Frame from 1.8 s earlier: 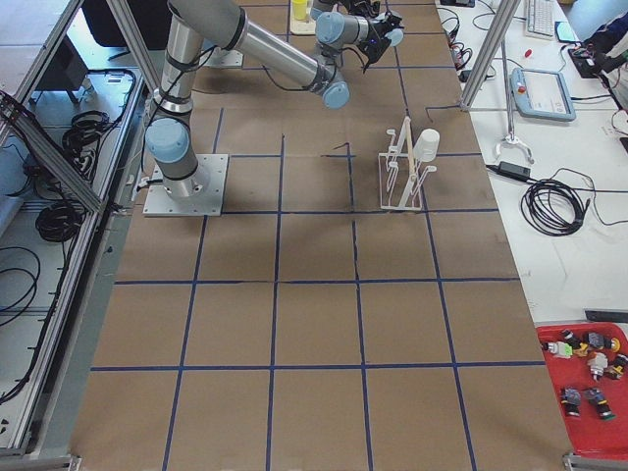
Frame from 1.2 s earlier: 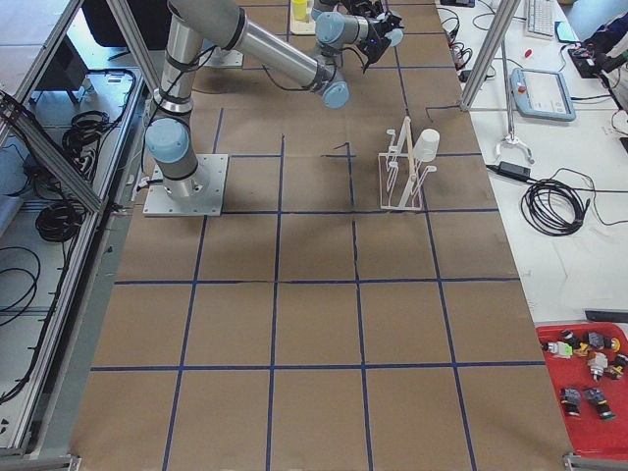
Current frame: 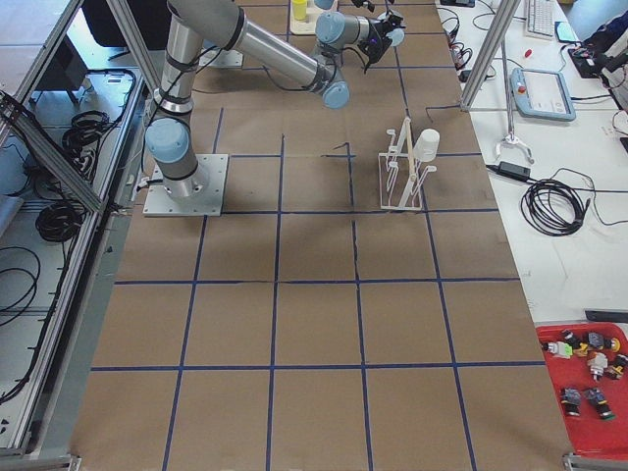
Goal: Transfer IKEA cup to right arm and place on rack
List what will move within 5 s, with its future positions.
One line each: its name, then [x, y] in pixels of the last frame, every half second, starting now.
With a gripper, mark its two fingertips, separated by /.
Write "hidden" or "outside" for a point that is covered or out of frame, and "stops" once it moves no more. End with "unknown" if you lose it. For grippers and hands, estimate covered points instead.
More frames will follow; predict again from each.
light blue cup: [394, 36] [402, 47] [410, 57] [419, 80] [430, 113] [441, 135] [452, 155] [449, 159] [442, 158] [436, 163] [431, 170]
robot's left gripper: [395, 1]/[377, 9] outside outside outside/[398, 5] outside outside stops
robot's right gripper: [404, 29]/[392, 44] [414, 35]/[403, 51] [421, 47]/[413, 68] [429, 70]/[429, 92] [438, 107]/[443, 124] [459, 129]/[465, 146] [464, 147]/[469, 164] [456, 147]/[461, 163] [450, 148]/[456, 163] [445, 149]/[450, 165] [442, 149]/[448, 168]

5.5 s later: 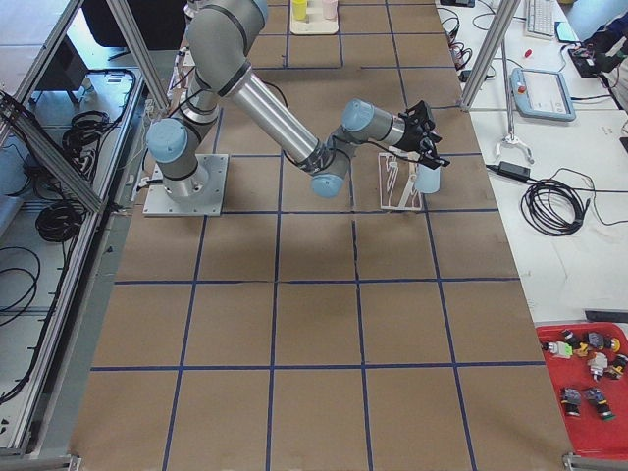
robot's right gripper: [441, 141]/[448, 163] [428, 114]/[434, 137] [387, 89]/[391, 112] [350, 76]/[352, 100] [333, 69]/[336, 91] [328, 73]/[328, 91] [327, 70]/[326, 88] [326, 63]/[326, 82] stops

